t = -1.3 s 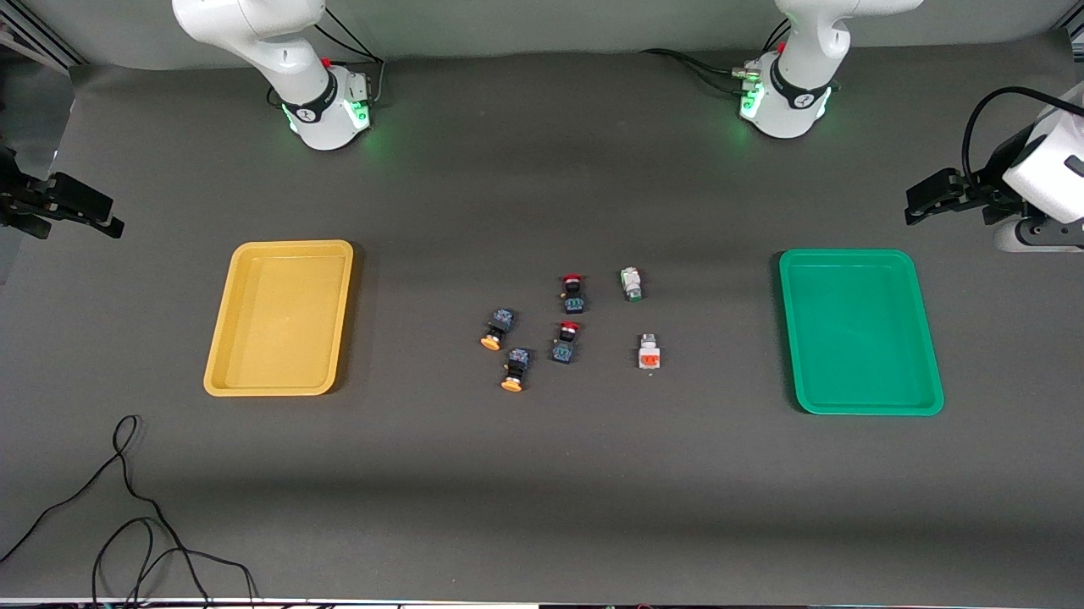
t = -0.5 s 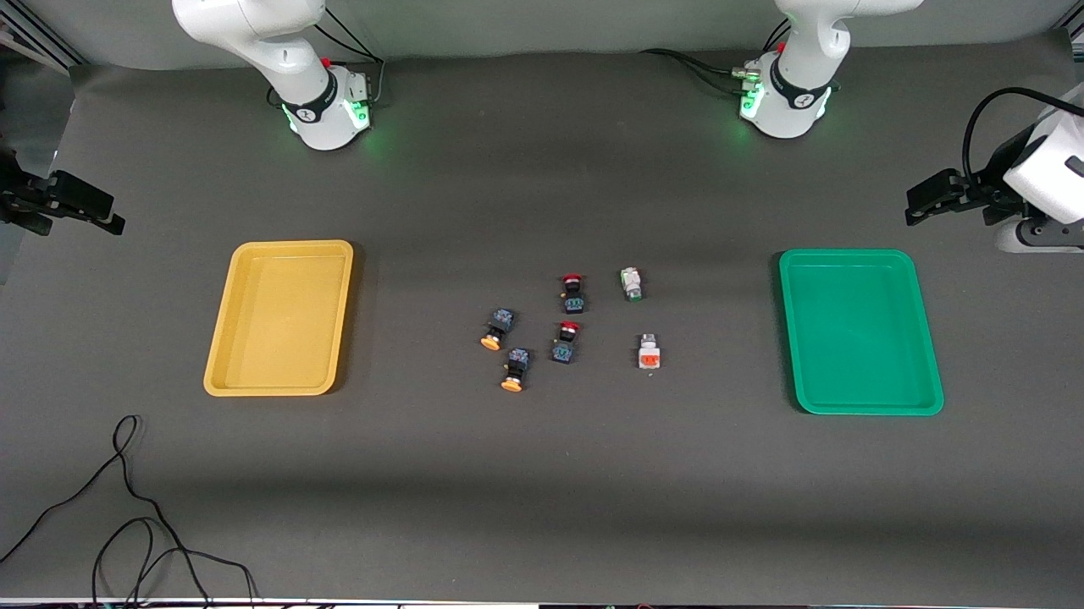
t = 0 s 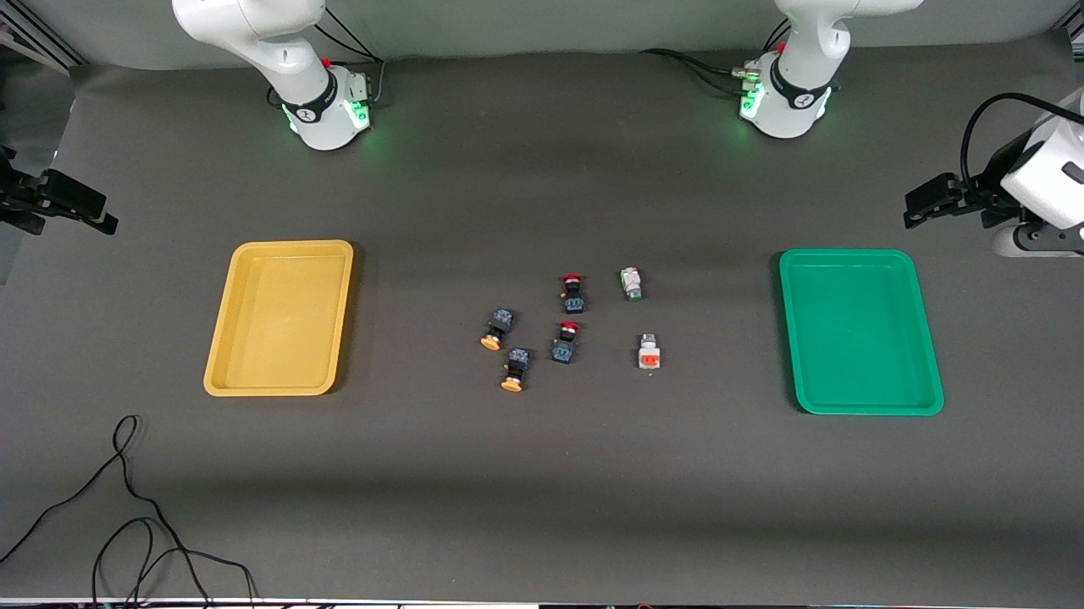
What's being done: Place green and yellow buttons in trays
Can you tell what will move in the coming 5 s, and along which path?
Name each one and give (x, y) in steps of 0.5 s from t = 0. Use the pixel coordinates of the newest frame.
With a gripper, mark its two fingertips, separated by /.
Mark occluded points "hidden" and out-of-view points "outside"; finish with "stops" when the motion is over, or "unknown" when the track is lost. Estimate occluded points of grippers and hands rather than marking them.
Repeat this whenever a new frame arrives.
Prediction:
black button with yellow cap: (496, 328) (496, 328) (496, 328) (496, 328) (496, 328) (496, 328) (496, 328) (496, 328) hidden hidden (331, 318)
robot's left gripper: (910, 222)/(981, 221) (916, 227)/(987, 225) (915, 233)/(986, 230) (865, 241)/(933, 240) (741, 245)/(802, 239) (645, 229)/(700, 220) (621, 249)/(671, 240) (607, 280)/(650, 272) (612, 278)/(649, 271) (622, 279)/(637, 276) (640, 284)/(656, 280)
robot's right gripper: (45, 229)/(112, 229) (43, 223)/(111, 222) (43, 220)/(112, 220) (97, 220)/(163, 222) (246, 246)/(305, 256) (370, 284)/(421, 300) (438, 319)/(482, 334) (469, 328)/(510, 342) (483, 333)/(507, 341) (443, 333)/(459, 337) (298, 323)/(316, 323)

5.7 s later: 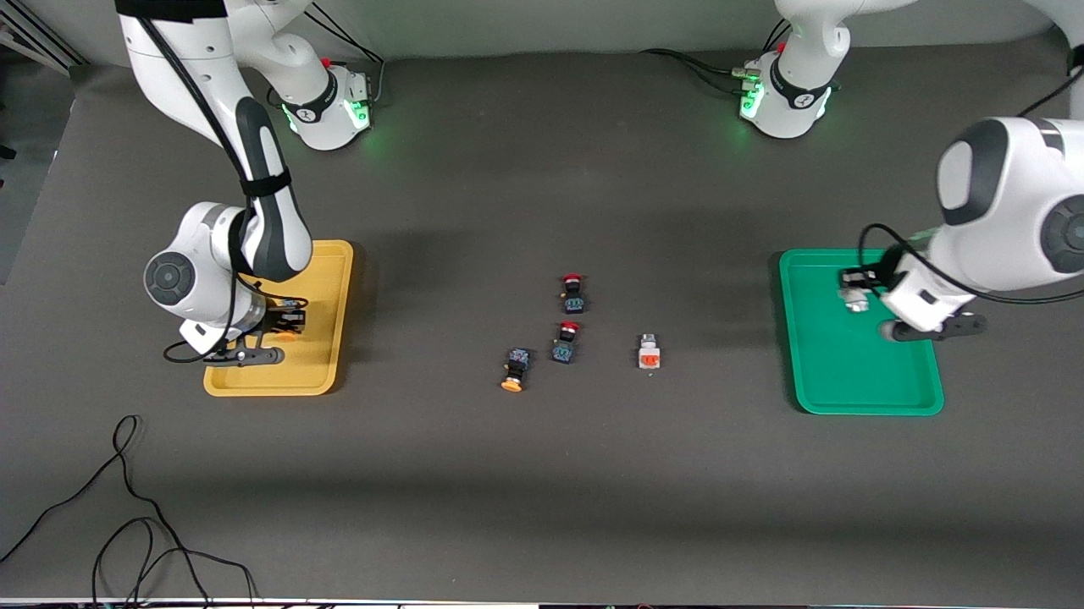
black button with yellow cap: (515, 369) (515, 369) (515, 369) (515, 369) (515, 369) (515, 369) (485, 363) (392, 346) (259, 321) (210, 320) (243, 332)
white button with green cap: (854, 293) (835, 318) (828, 325) stops
white button with orange patch: (649, 352) (649, 352) (649, 352) (649, 352) (649, 352) (649, 352) (649, 352) hidden hidden hidden (721, 318)
robot's left gripper: (838, 283)/(857, 281) (826, 314)/(842, 313) (826, 325)/(857, 323) (875, 324)/(931, 320) (781, 327)/(837, 322) (665, 329)/(717, 322) (632, 333)/(681, 331) (623, 348)/(668, 346) (637, 356)/(665, 356) (645, 363)/(665, 360) (719, 331)/(742, 326)
robot's right gripper: (281, 331)/(296, 330) (282, 334)/(314, 333) (300, 335)/(342, 336) (376, 349)/(422, 358) (461, 358)/(505, 369) (485, 364)/(526, 375) (499, 373)/(519, 378) (407, 357)/(431, 361) (239, 321)/(264, 318) (201, 330)/(222, 324) (240, 340)/(260, 335)

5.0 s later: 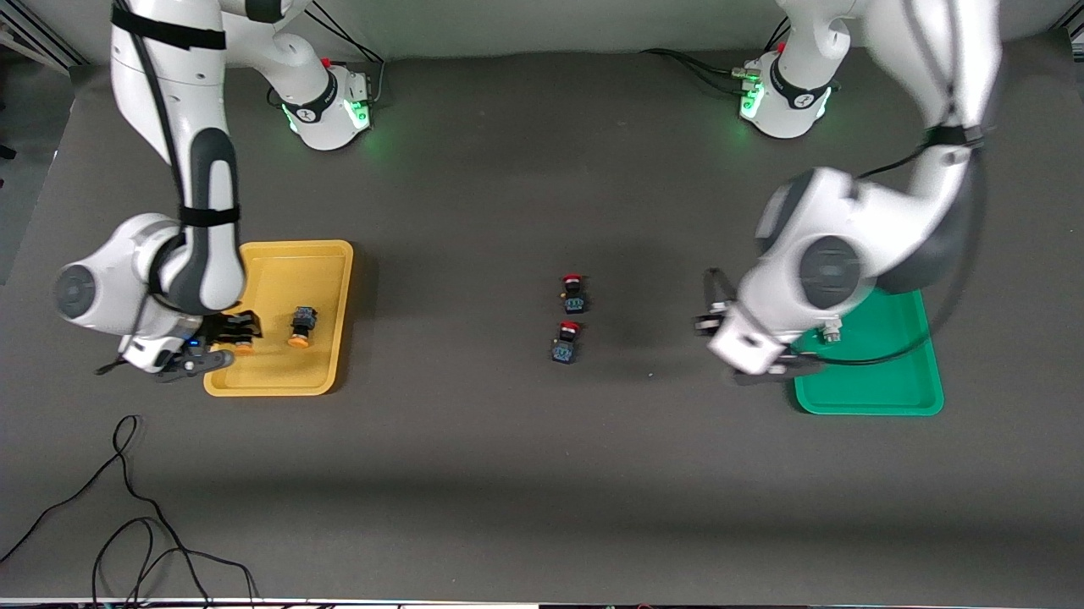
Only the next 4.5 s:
black button with yellow cap: (242, 332) (273, 337) stops
white button with orange patch: (716, 318) (895, 302) (901, 318) (882, 321) stops
robot's left gripper: (715, 331)/(738, 327) (888, 308)/(912, 307) (890, 324)/(910, 324) (878, 330)/(915, 331) (946, 309)/(1004, 308) (980, 257)/(1046, 256) (912, 244)/(980, 246) (905, 240)/(975, 242) (911, 238)/(982, 239) (917, 237)/(989, 238)
robot's right gripper: (239, 340)/(259, 334) (264, 346)/(284, 340) (263, 346)/(282, 340) (248, 348)/(290, 336) (177, 332)/(220, 316) (95, 278)/(156, 269) (83, 245)/(150, 250) (84, 243)/(148, 254) (65, 248)/(131, 250) (52, 245)/(115, 246)

